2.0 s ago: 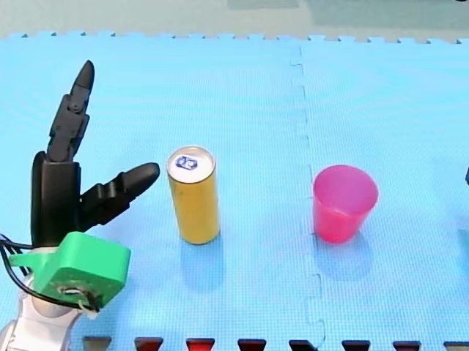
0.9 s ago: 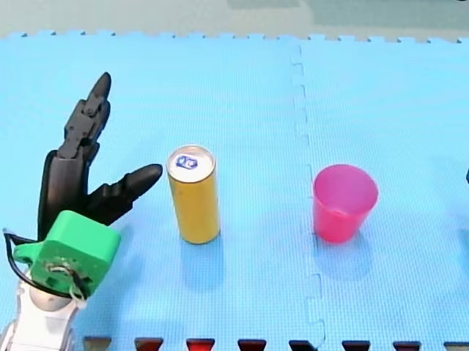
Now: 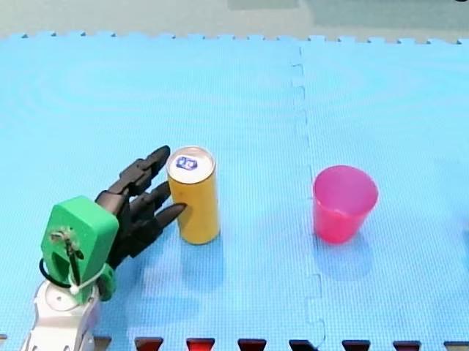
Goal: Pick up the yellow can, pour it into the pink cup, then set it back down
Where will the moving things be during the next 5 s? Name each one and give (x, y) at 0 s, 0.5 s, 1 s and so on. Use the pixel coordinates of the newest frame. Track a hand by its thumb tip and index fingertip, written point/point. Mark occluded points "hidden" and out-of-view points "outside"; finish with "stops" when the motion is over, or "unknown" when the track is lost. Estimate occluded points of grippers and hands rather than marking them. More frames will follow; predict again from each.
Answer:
yellow can: (195, 195) (199, 195) (208, 195) (215, 194) (217, 187) (216, 182) (209, 178) (207, 159) (211, 139) (222, 128) (244, 125)
left robot hand: (185, 205)/(169, 147) (200, 205)/(187, 148) (213, 199)/(201, 144) (225, 193)/(210, 140) (235, 184)/(216, 149) (236, 184)/(219, 153) (230, 181)/(211, 147) (230, 168)/(212, 127) (237, 156)/(220, 104) (249, 152)/(237, 90) (268, 156)/(255, 88)

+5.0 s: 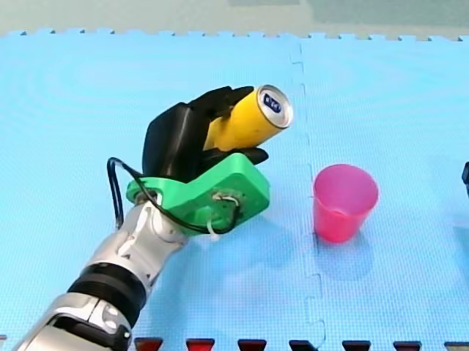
yellow can: (243, 125) (263, 126) (266, 128) (270, 129) (288, 131) (298, 129) (295, 125) (292, 127) (297, 128) (302, 130) (302, 143)
left robot hand: (267, 156)/(254, 88) (282, 161)/(278, 88) (283, 164)/(287, 92) (286, 165)/(296, 93) (304, 168)/(319, 97) (306, 165)/(331, 97) (298, 160)/(327, 95) (296, 162)/(325, 97) (306, 164)/(325, 94) (317, 167)/(326, 92) (321, 178)/(327, 107)

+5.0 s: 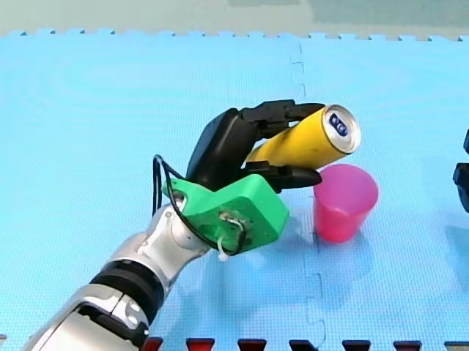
yellow can: (302, 143) (288, 142) (248, 144) (180, 152) (170, 161) (194, 182) (202, 183) (210, 194) (221, 201) (223, 204) (219, 207)
left robot hand: (321, 178)/(327, 107) (299, 161)/(297, 103) (260, 155)/(252, 106) (195, 155)/(180, 116) (185, 163)/(170, 125) (207, 181)/(191, 146) (214, 183)/(193, 148) (226, 200)/(204, 157) (243, 212)/(221, 159) (248, 222)/(226, 161) (243, 227)/(217, 165)

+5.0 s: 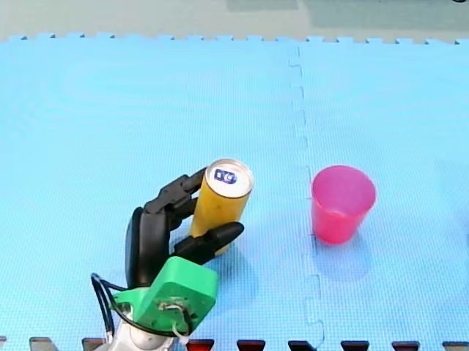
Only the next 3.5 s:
yellow can: (219, 207) (209, 208) (207, 201) stops
left robot hand: (243, 227)/(217, 165) (228, 230)/(201, 173) (221, 224)/(190, 166) (226, 231)/(169, 152) (218, 225)/(167, 145) (196, 221)/(161, 140) (178, 227)/(150, 141) (162, 231)/(140, 140)

